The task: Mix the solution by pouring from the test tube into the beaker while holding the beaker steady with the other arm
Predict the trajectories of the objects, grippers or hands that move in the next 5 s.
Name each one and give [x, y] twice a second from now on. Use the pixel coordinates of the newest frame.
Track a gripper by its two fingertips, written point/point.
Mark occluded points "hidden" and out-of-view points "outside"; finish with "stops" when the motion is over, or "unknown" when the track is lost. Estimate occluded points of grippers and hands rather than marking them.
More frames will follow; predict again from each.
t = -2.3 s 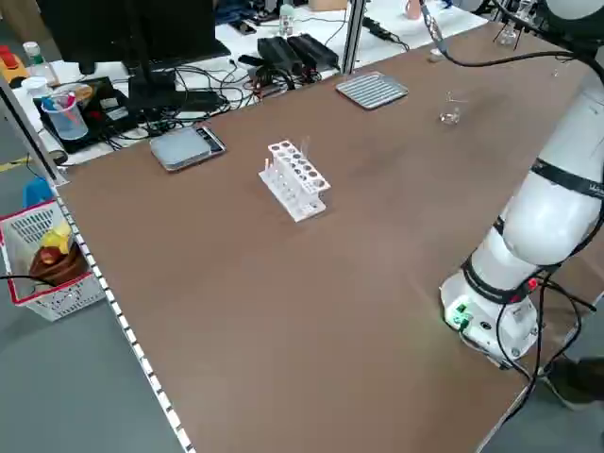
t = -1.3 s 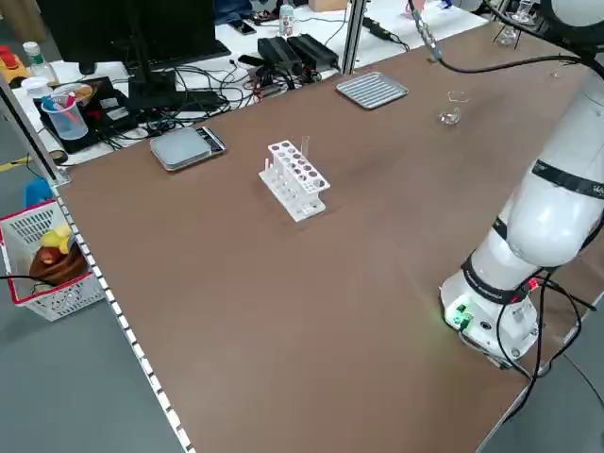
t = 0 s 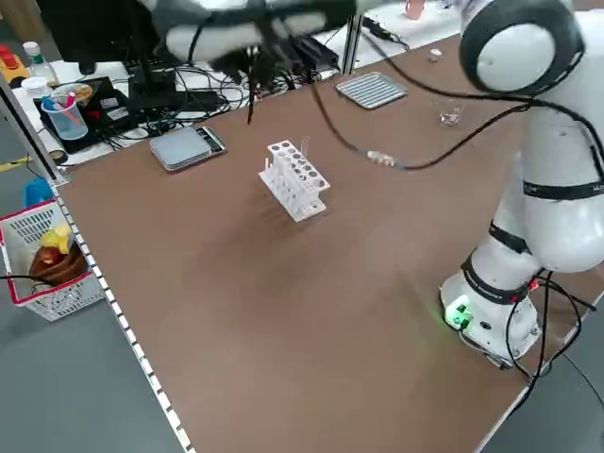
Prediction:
left gripper: [276, 45]/[300, 64] [278, 75]/[300, 95] [281, 105]/[300, 126] [281, 122]/[301, 143] [283, 128]/[304, 149] [286, 129]/[307, 151] [289, 131]/[309, 152] [291, 132]/[311, 153] [294, 134]/[313, 155] [298, 138]/[310, 152] [301, 142]/[307, 149]
right gripper: outside outside [469, 28]/[489, 37] [460, 48]/[479, 55] [454, 66]/[473, 73] [451, 79]/[470, 88] [449, 86]/[469, 95] [447, 92]/[467, 101] [446, 97]/[466, 107] [444, 101]/[464, 111] [443, 102]/[463, 113]

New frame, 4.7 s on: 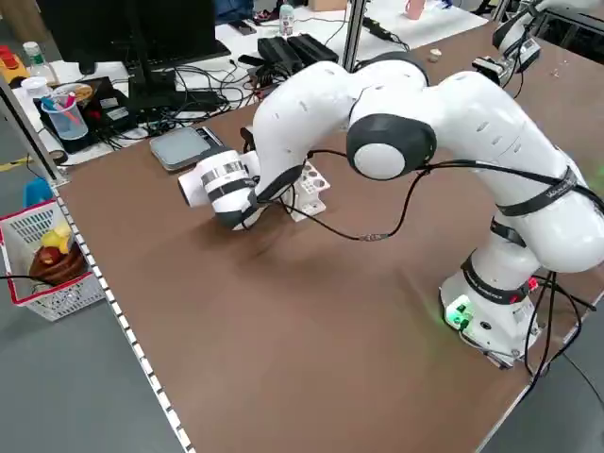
clear glass test tube: hidden hidden hidden hidden hidden [306, 138] hidden hidden hidden hidden [357, 93]
left gripper: [300, 141]/[309, 150] [302, 143]/[307, 148] [302, 139]/[307, 144] [303, 135]/[308, 141] [305, 130]/[310, 136] [306, 126]/[311, 131] [309, 113]/[313, 118] [313, 95]/[318, 100] [318, 76]/[323, 82] [335, 78]/[340, 83] [352, 80]/[357, 84]

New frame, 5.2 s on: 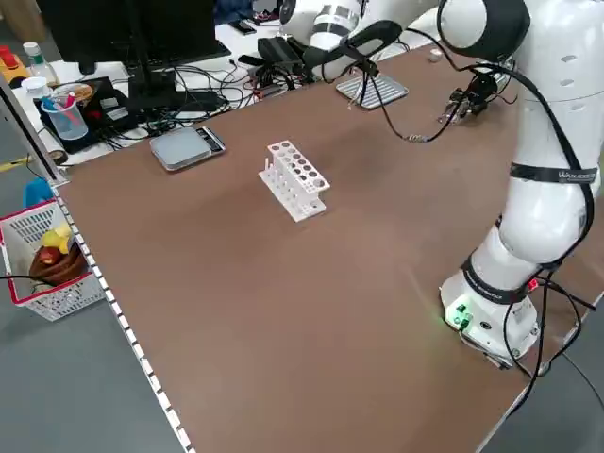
clear glass test tube: [357, 93] [381, 90] [406, 87] [425, 86] [432, 90] [434, 92] [435, 95] [438, 96] stops
left gripper: [359, 81]/[364, 84] [385, 78]/[390, 81] [411, 74]/[417, 77] [431, 74]/[437, 77] [439, 79]/[444, 82] [440, 83]/[445, 86] [442, 87]/[447, 91] [444, 89]/[448, 93] stops

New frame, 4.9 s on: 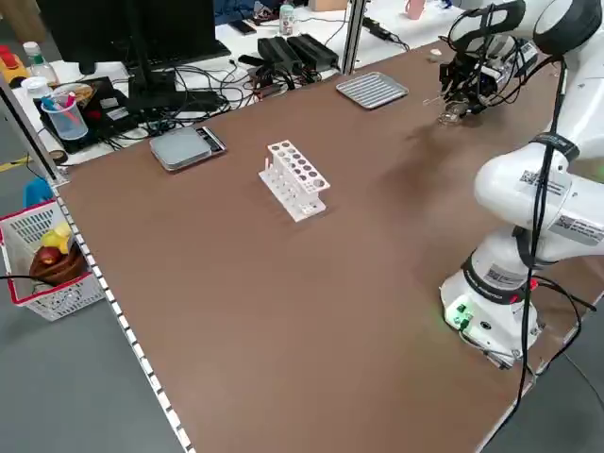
clear glass test tube: [441, 96] [439, 96] [438, 94] [439, 93] [440, 91] [439, 89] [439, 88] [441, 88] [430, 83] [402, 69] [374, 55]
left gripper: [444, 93]/[448, 97] [442, 93]/[446, 98] [441, 92]/[444, 98] [441, 90]/[443, 97] [440, 89]/[442, 96] [439, 88]/[441, 94] [439, 87]/[441, 94] [440, 88]/[442, 94] [431, 80]/[433, 87] [406, 62]/[409, 68] [380, 44]/[385, 48]

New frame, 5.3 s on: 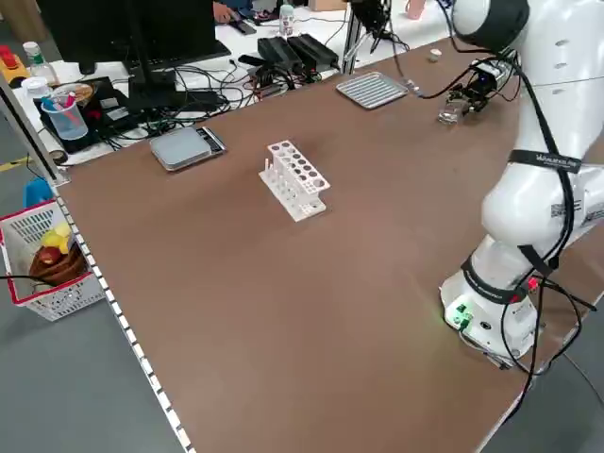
left gripper: [365, 33]/[371, 37] [339, 42]/[344, 46] [312, 51]/[318, 56] [306, 76]/[311, 81] [300, 101]/[305, 107] [295, 113]/[300, 119] [293, 116]/[297, 122] [293, 119]/[297, 124] [294, 121]/[298, 126] stops
right gripper: [445, 101]/[464, 114] [448, 92]/[467, 103] [450, 82]/[470, 93] [454, 69]/[473, 79] [457, 55]/[476, 65] [461, 37]/[476, 45] [463, 20]/[475, 26] outside outside outside outside

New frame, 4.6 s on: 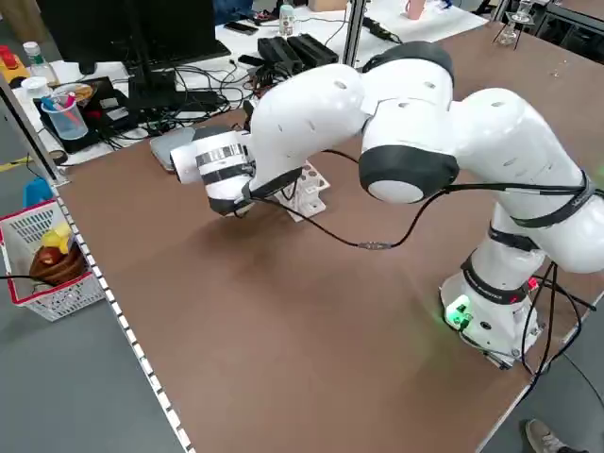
left gripper: [297, 123]/[302, 128] [297, 124]/[302, 129] [297, 125]/[302, 130] [297, 127]/[302, 133] [297, 134]/[302, 139] [296, 138]/[303, 146] [294, 138]/[307, 151] [292, 138]/[310, 157] [292, 108]/[312, 127] [293, 71]/[314, 90] [293, 41]/[315, 59]

